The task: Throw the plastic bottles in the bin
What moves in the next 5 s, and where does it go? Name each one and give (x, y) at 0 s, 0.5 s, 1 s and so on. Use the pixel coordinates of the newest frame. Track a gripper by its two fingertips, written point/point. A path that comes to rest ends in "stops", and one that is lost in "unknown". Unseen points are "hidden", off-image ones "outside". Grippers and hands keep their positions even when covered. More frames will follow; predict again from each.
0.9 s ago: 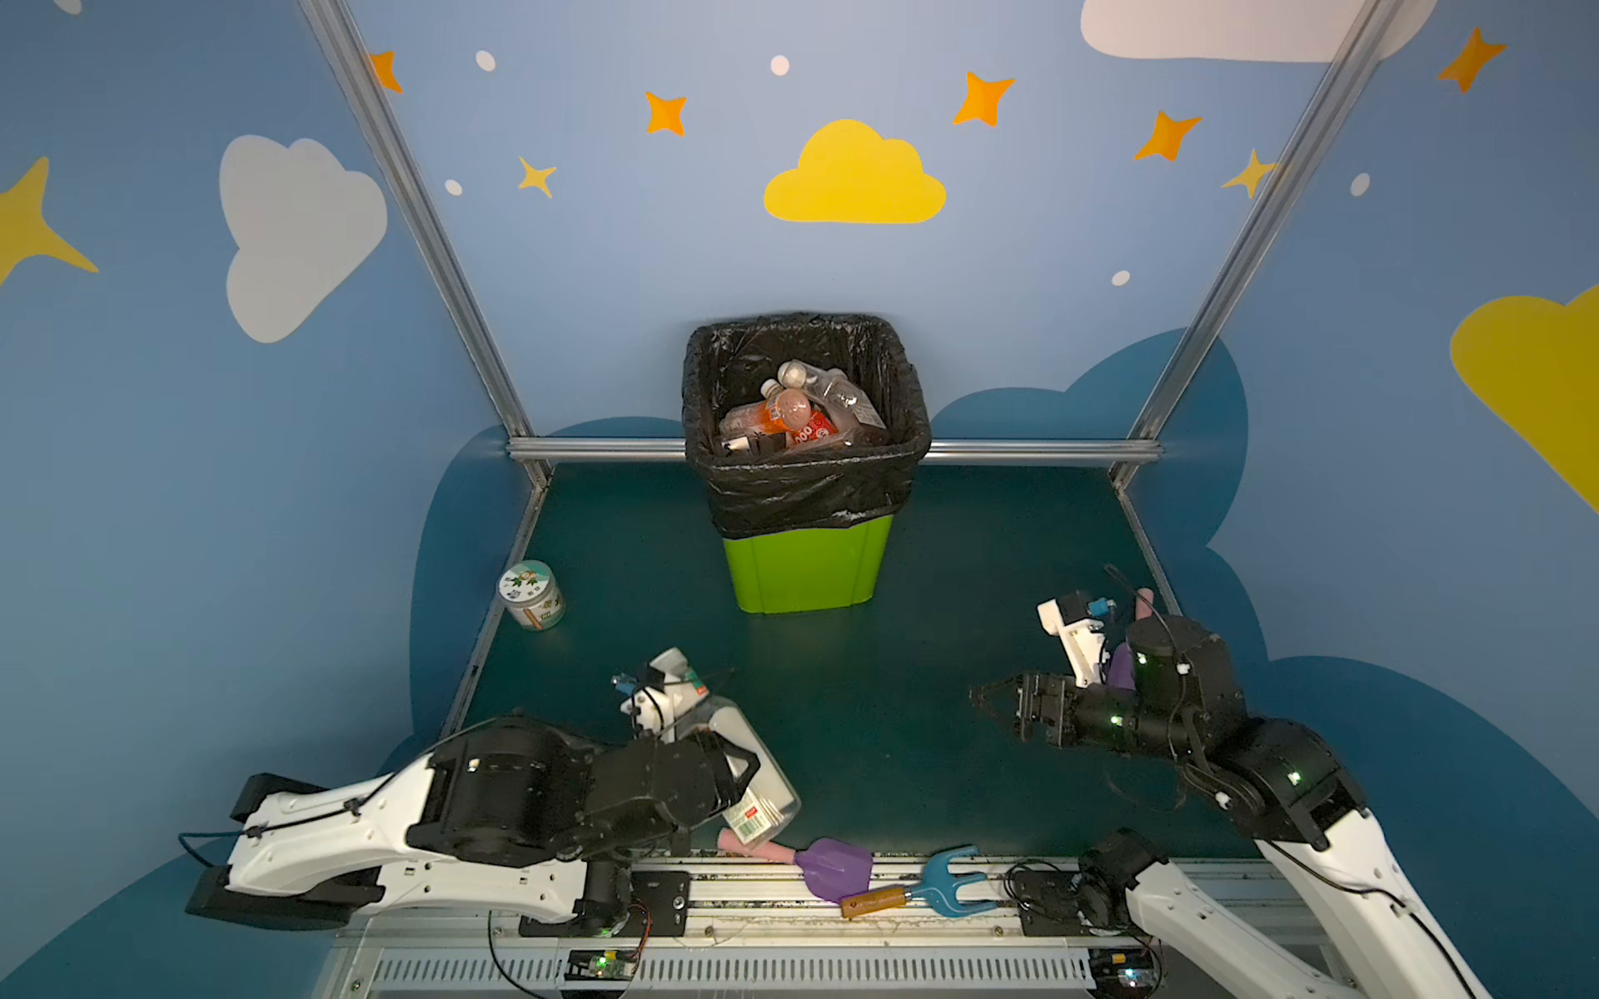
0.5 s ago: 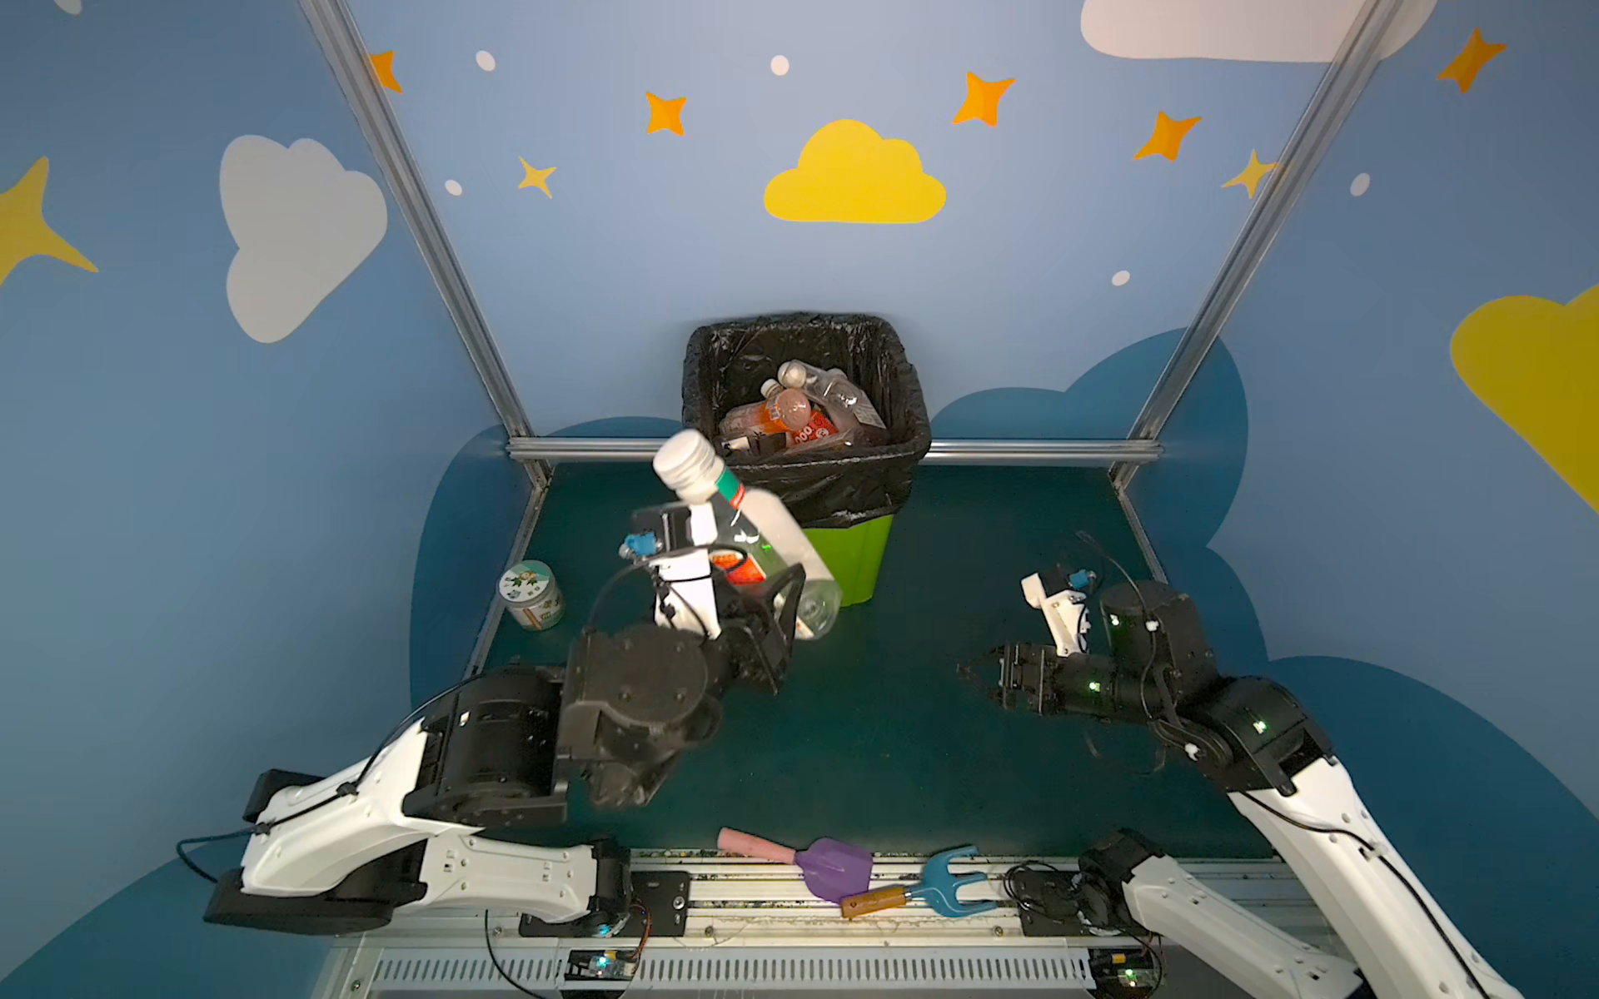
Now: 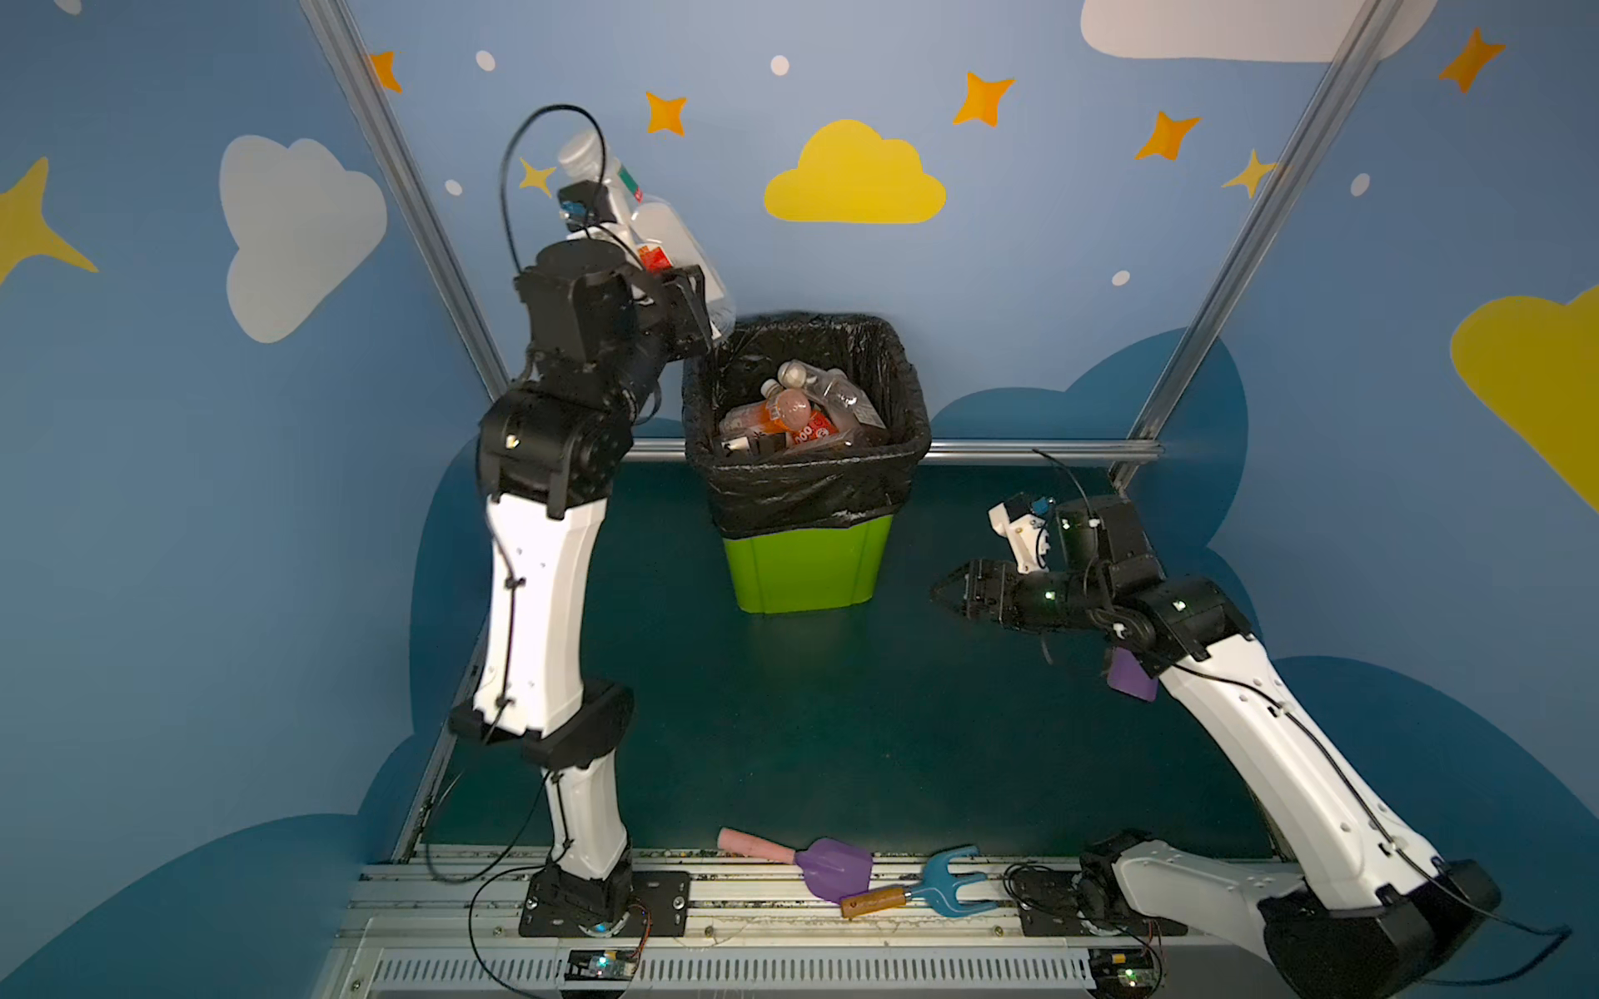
clear plastic bottle with white cap: (657, 247) (763, 362) (761, 399) (753, 418) (745, 430) stops
robot's left gripper: (657, 285)/(694, 279) (680, 393)/(757, 392) (600, 528)/(676, 514) (550, 615)/(621, 587) (572, 656)/(634, 636) (605, 625)/(663, 615) (608, 612)/(666, 606) stops
robot's right gripper: (931, 588)/(971, 599) (935, 569)/(973, 585) (962, 565)/(999, 586) (1003, 571)/(1043, 599) (1025, 578)/(1069, 603) (1037, 583)/(1090, 604) (1028, 624)/(1084, 630) (1011, 617)/(1064, 617) stops

